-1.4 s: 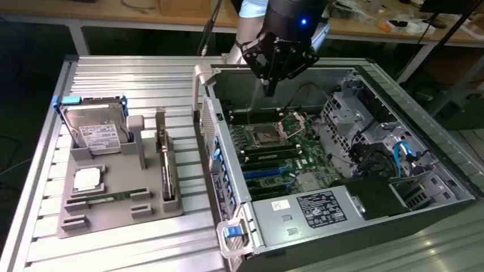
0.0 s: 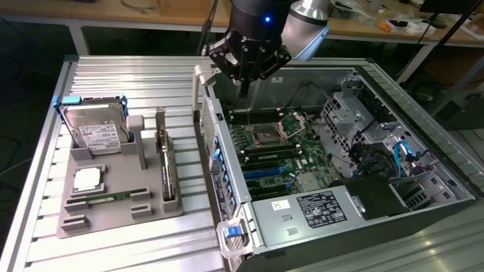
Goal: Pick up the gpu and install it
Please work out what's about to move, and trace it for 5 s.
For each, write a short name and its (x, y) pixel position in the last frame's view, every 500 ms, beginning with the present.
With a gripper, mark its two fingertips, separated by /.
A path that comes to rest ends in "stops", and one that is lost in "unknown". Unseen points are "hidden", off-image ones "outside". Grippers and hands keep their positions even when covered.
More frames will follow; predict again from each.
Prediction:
gripper: (242, 93)/(242, 93) (229, 94)/(229, 94) (220, 95)/(220, 95) (209, 95)/(209, 95) (196, 96)/(195, 96) (186, 96)/(186, 96) (176, 97)/(175, 97) (166, 97)/(166, 97) (156, 98)/(156, 98) (150, 98)/(150, 98) (150, 98)/(150, 98)

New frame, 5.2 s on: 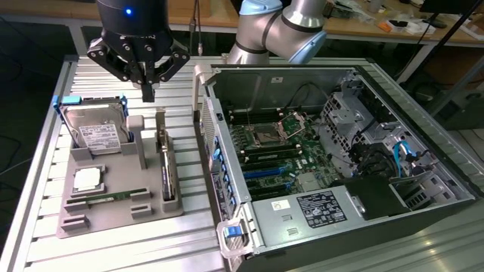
gripper: (150, 98)/(150, 98) (150, 98)/(150, 98) (156, 98)/(143, 98) (160, 98)/(139, 98) (161, 97)/(135, 99) (160, 99)/(134, 102) (160, 105)/(134, 107) (160, 108)/(135, 111) (162, 109)/(137, 112) (164, 112)/(139, 114) (166, 117)/(141, 119)

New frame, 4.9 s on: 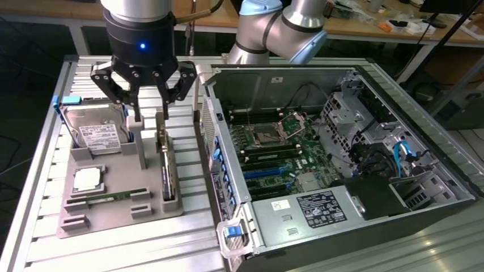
gripper: (165, 116)/(141, 118) (167, 121)/(143, 122) (168, 125)/(145, 127) (170, 129)/(146, 131) (171, 133)/(148, 135) (171, 139)/(148, 140) (173, 144)/(151, 146) (177, 148)/(155, 150) (177, 151)/(155, 153) (177, 154)/(156, 156) (176, 158)/(155, 159)

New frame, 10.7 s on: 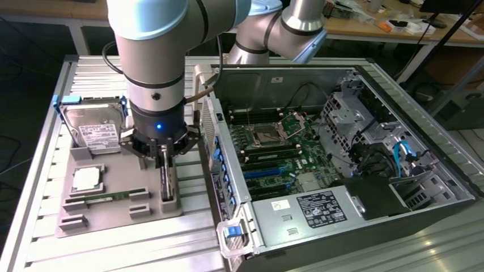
graphics card: (166, 165) (165, 162) (164, 159) (163, 156) (162, 152) (162, 148) (161, 144) (161, 139) (160, 135) (160, 128) (159, 122)
gripper: (170, 162)/(160, 163) (169, 158)/(160, 159) (169, 155)/(159, 156) (169, 151)/(159, 152) (168, 147)/(158, 147) (168, 142)/(158, 143) (167, 139)/(157, 139) (167, 135)/(156, 135) (167, 129)/(156, 130) (166, 122)/(155, 122) (166, 116)/(154, 116)

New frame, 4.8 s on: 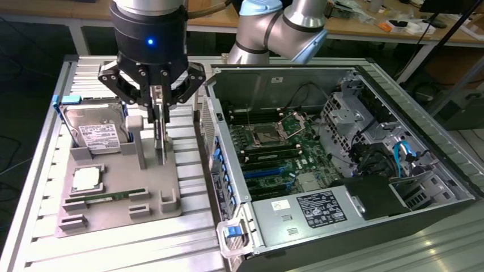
graphics card: (160, 124) (159, 119) (159, 114) (158, 109) (158, 103) (158, 97) (157, 92) (158, 86) (165, 84) (176, 84) (187, 83)
gripper: (166, 118)/(154, 119) (165, 113)/(153, 114) (165, 107)/(153, 108) (164, 102)/(152, 102) (164, 95)/(151, 95) (163, 90)/(150, 90) (163, 84)/(149, 84) (163, 77)/(149, 77) (174, 77)/(160, 77) (184, 77)/(171, 77) (194, 76)/(181, 76)

